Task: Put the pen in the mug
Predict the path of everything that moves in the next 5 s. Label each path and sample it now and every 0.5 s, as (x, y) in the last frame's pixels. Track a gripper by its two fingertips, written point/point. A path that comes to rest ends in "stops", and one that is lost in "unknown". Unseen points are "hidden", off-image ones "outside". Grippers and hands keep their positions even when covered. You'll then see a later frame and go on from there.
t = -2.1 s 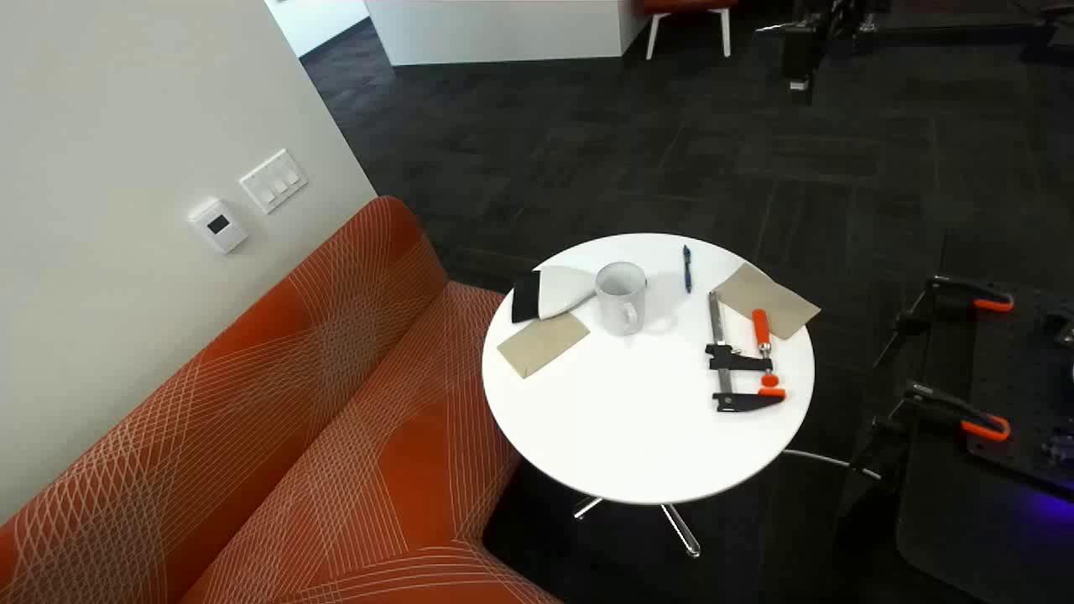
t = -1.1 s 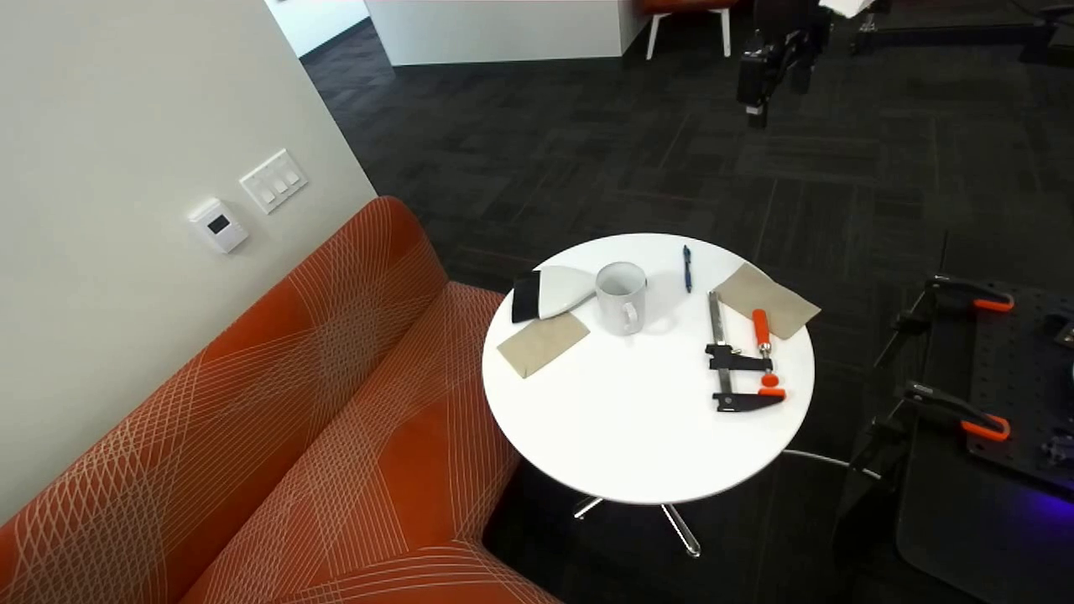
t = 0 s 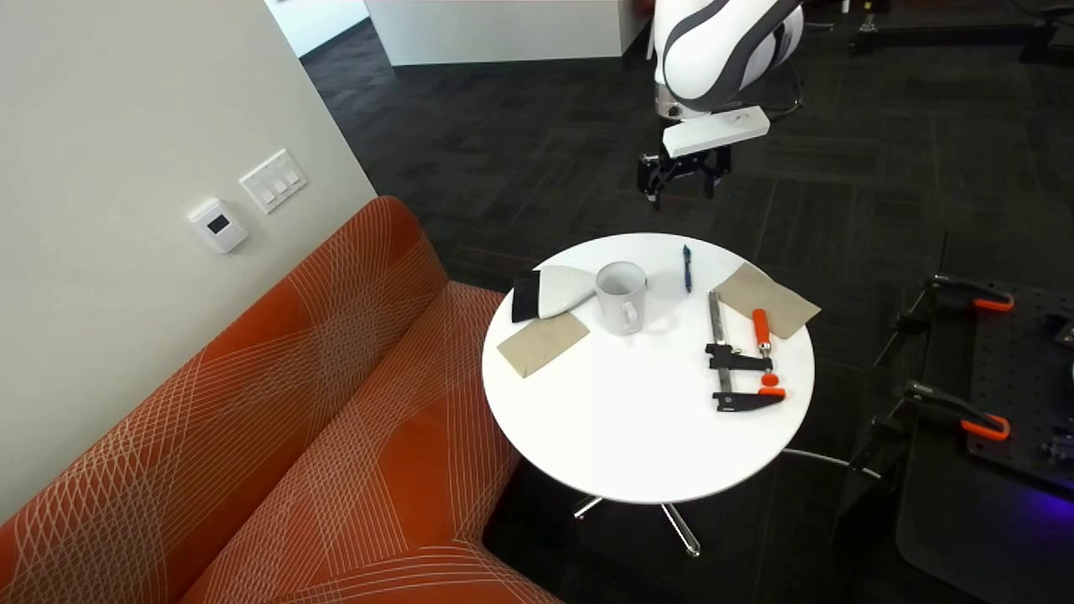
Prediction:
blue pen: (686, 268) (686, 268) (686, 268) (686, 268) (686, 268) (686, 268) (686, 268) (683, 268) (665, 268) (663, 233) (661, 211)
gripper: (706, 197)/(659, 209) (702, 210)/(655, 220) (706, 212)/(659, 221) (710, 222)/(665, 227) (706, 232)/(663, 236) (705, 241)/(663, 244) (704, 248)/(666, 250) (687, 249)/(672, 250) (678, 247)/(673, 247) (675, 211)/(670, 211) (678, 174)/(672, 174)

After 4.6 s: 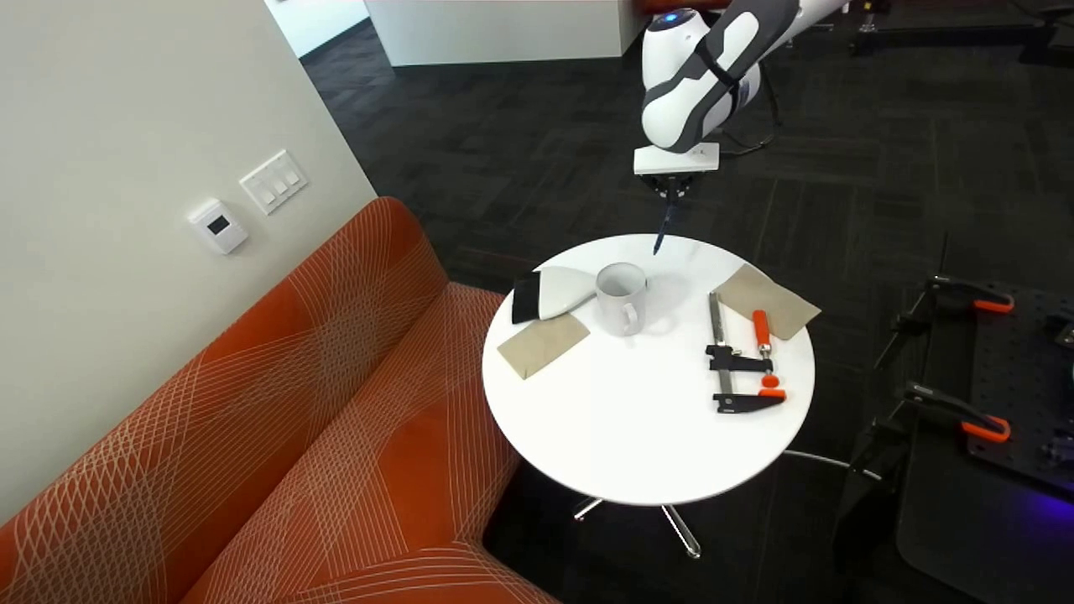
blue pen: (663, 226) (661, 208) (654, 197) (642, 206) (634, 224) (629, 233) (627, 245) (625, 258) (625, 271) hidden hidden
gripper: (676, 202)/(671, 202) (677, 168)/(671, 169) (663, 153)/(657, 154) (647, 157)/(641, 159) (637, 170)/(630, 171) (633, 177)/(627, 178) (629, 188)/(622, 190) (622, 200)/(616, 202) (621, 214)/(615, 217) (621, 229)/(615, 231) (626, 234)/(603, 244)

